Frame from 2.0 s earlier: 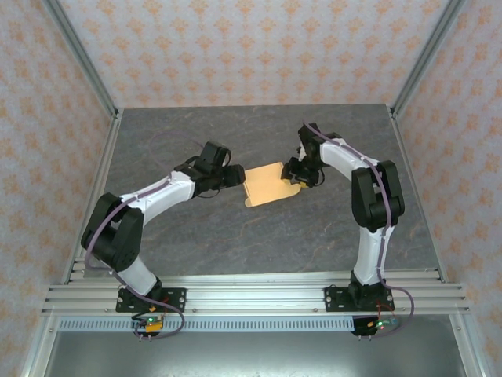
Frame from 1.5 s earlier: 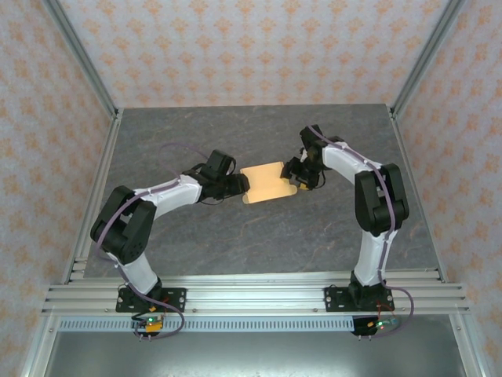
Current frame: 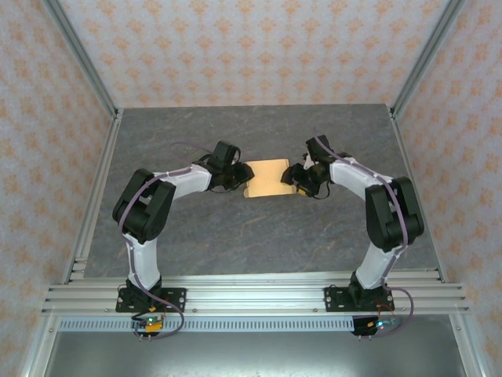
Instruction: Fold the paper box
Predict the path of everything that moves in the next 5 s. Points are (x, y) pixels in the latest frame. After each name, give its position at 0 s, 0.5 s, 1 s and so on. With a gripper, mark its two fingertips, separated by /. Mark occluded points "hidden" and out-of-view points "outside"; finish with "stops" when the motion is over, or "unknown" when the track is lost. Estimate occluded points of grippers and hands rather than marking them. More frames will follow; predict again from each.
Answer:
tan cardboard box: (268, 178) (267, 178) (264, 177) (262, 176) (262, 176) (262, 176) (261, 175) (260, 174) (260, 172) (263, 172) (264, 169)
robot's left gripper: (244, 180)/(250, 176) (243, 181)/(249, 176) (240, 179)/(249, 174) (224, 174)/(236, 169) (234, 191)/(244, 188) (237, 191)/(246, 188) (238, 190)/(250, 187) (241, 188)/(248, 187) (238, 187)/(245, 185) stops
robot's right gripper: (284, 183)/(297, 190) (284, 184)/(296, 189) (281, 183)/(289, 187) (279, 183)/(285, 186) (278, 182)/(284, 186) (278, 182)/(284, 186) (278, 182)/(283, 186) (278, 182)/(283, 185) (277, 180)/(281, 182) (279, 179)/(286, 182) (281, 177)/(291, 182)

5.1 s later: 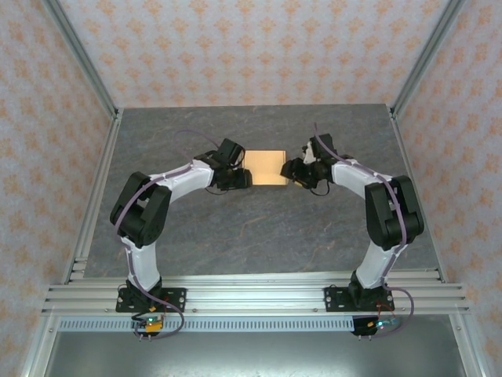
tan cardboard box: (264, 168) (263, 167) (263, 165) (263, 163) (262, 162) (263, 161) (265, 167) (274, 185) (278, 198) (283, 192) (279, 193)
robot's left gripper: (234, 184)/(247, 182) (230, 170)/(244, 166) (242, 169)/(246, 167) (241, 167)/(243, 166) (239, 167)/(241, 166) (239, 166)/(242, 165) (227, 158)/(237, 159) (236, 188)/(246, 202) (255, 196)/(262, 210) (258, 195)/(263, 205) (259, 194)/(263, 204)
robot's right gripper: (282, 175)/(293, 180) (286, 170)/(295, 177) (281, 166)/(289, 176) (281, 158)/(289, 171) (279, 156)/(287, 169) (272, 152)/(276, 162) (278, 162)/(279, 172) (287, 179)/(291, 190) (286, 190)/(291, 201) (293, 174)/(300, 193) (306, 172)/(317, 177)

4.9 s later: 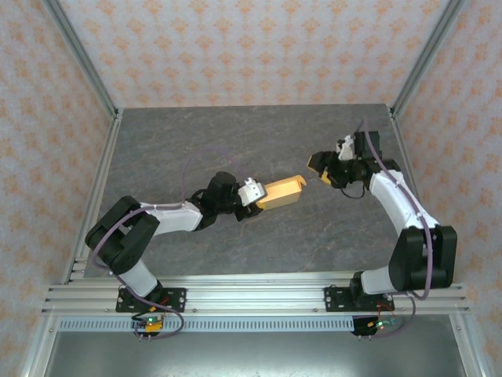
tan cardboard box: (279, 193) (278, 192) (279, 189) (277, 188) (276, 186) (274, 185) stops
robot's left gripper: (259, 194)/(263, 204) (260, 192)/(264, 202) (262, 190)/(266, 200) (261, 190)/(265, 199) (259, 187)/(265, 198) (239, 173)/(254, 188) (241, 166)/(254, 175) (253, 169)/(260, 173) (259, 167)/(262, 169) (247, 166)/(259, 173) (252, 173)/(256, 176)
robot's right gripper: (308, 165)/(318, 175) (300, 174)/(311, 173) (299, 175)/(302, 174) (299, 175)/(302, 175) (298, 175)/(300, 175) (298, 176)/(300, 176) (299, 177)/(301, 177) (302, 176)/(305, 176) (298, 175)/(301, 175) stops

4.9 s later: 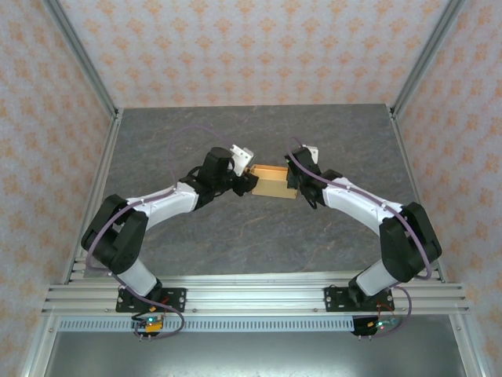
tan cardboard box: (274, 181) (274, 181) (271, 181) (271, 180) (271, 179) (271, 178) (271, 178) (271, 177) (269, 177) stops
robot's left gripper: (249, 171)/(257, 177) (259, 172)/(259, 172) (251, 168)/(262, 175) (240, 166)/(249, 174) (250, 166)/(251, 166) (249, 164)/(252, 167) (251, 161)/(254, 163) (252, 162)/(252, 162) (249, 163)/(249, 163) (247, 162)/(247, 162) (245, 166)/(245, 166)

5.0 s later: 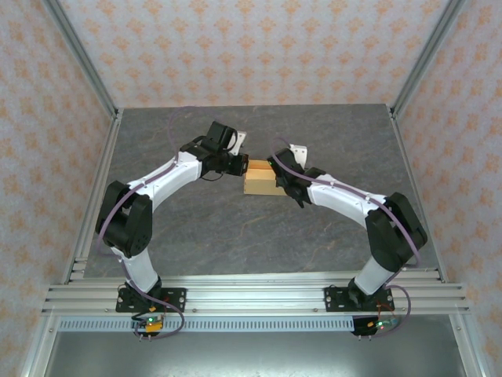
robot's left gripper: (245, 166)/(245, 166) (246, 170)/(246, 170) (248, 170)/(248, 170) (247, 176)/(247, 176) (245, 175)/(245, 175) (246, 175)/(246, 175) (246, 175)/(246, 175) (240, 177)/(254, 178) (228, 163)/(254, 164) (236, 173)/(258, 173) (238, 174)/(260, 177)
robot's right gripper: (291, 173)/(293, 173) (291, 172)/(293, 172) (292, 172)/(294, 172) (292, 172)/(295, 172) (290, 170)/(303, 172) (293, 161)/(308, 179) (285, 162)/(289, 187) (289, 168)/(290, 181) (289, 167)/(291, 179) (289, 166)/(290, 178) (292, 162)/(297, 181)

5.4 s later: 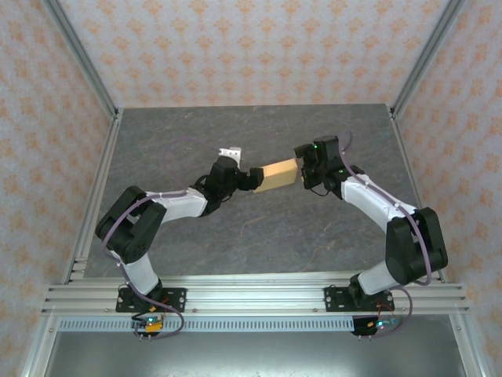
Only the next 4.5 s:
robot's left gripper: (237, 170)/(259, 172) (238, 169)/(260, 170) (238, 168)/(260, 170) (235, 170)/(258, 174) (236, 170)/(257, 174) (239, 174)/(261, 181) (208, 167)/(236, 173) (149, 178)/(179, 178) (147, 181)/(175, 179) (153, 178)/(180, 177)
robot's right gripper: (297, 154)/(303, 174) (292, 162)/(298, 181) (294, 166)/(300, 185) (290, 161)/(297, 180) (290, 156)/(300, 177) (292, 150)/(300, 176) (319, 130)/(338, 150) (353, 171)/(381, 181) (342, 175)/(367, 182) (340, 173)/(366, 180)

